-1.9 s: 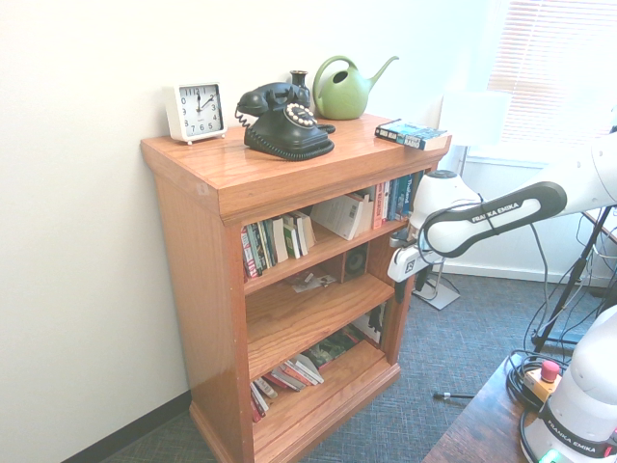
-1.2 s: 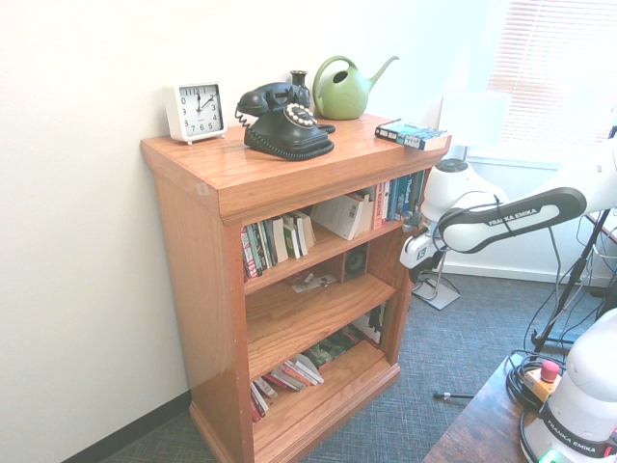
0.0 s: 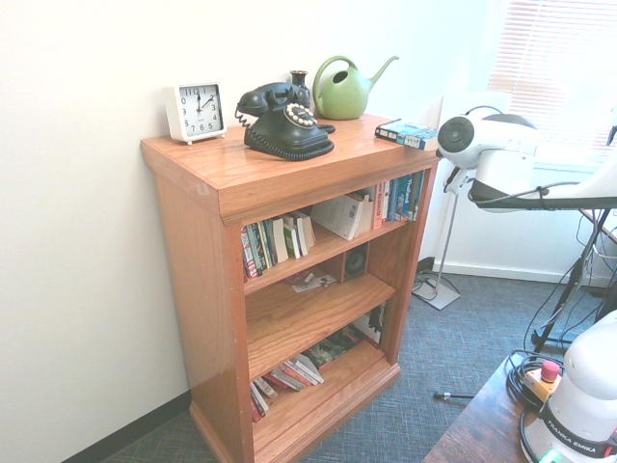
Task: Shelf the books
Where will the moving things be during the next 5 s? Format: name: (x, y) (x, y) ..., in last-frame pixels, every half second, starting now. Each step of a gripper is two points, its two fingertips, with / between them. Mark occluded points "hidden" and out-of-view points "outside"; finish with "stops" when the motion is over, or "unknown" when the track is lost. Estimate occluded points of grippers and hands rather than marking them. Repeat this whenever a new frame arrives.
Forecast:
blue paperback book: (411, 134) hidden hidden hidden hidden hidden hidden hidden hidden hidden (440, 164)
robot gripper: (447, 187)/(470, 157) (435, 177)/(456, 146) (423, 167)/(442, 135) (411, 157)/(427, 123) (407, 153)/(423, 121) (407, 148)/(419, 123) (409, 143)/(415, 130) (410, 143)/(416, 133) (421, 148)/(428, 137) (434, 152)/(442, 141) (436, 170)/(445, 158)

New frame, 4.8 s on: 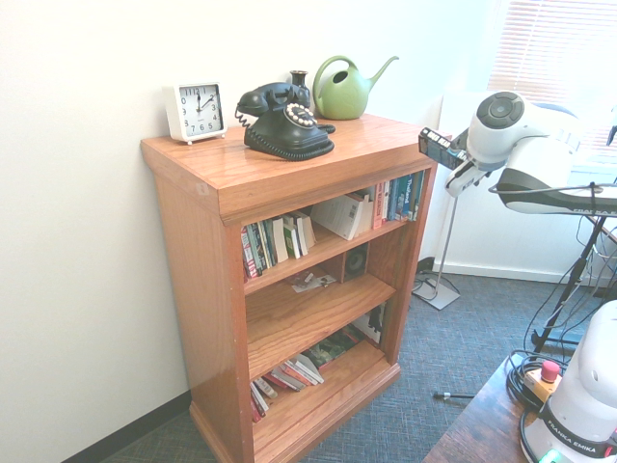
blue paperback book: (445, 150) (431, 187) (411, 213) (385, 218) (369, 218) (359, 219) (344, 218) (336, 218) (326, 218) (316, 218) (308, 217)
robot gripper: (442, 155)/(450, 144) (428, 192)/(437, 180) (409, 218)/(418, 206) (383, 223)/(393, 211) (367, 223)/(377, 211) (357, 223)/(367, 212) (343, 223)/(352, 211) (335, 223)/(345, 212) (324, 223)/(334, 213) (315, 223)/(324, 212) (305, 225)/(318, 210)

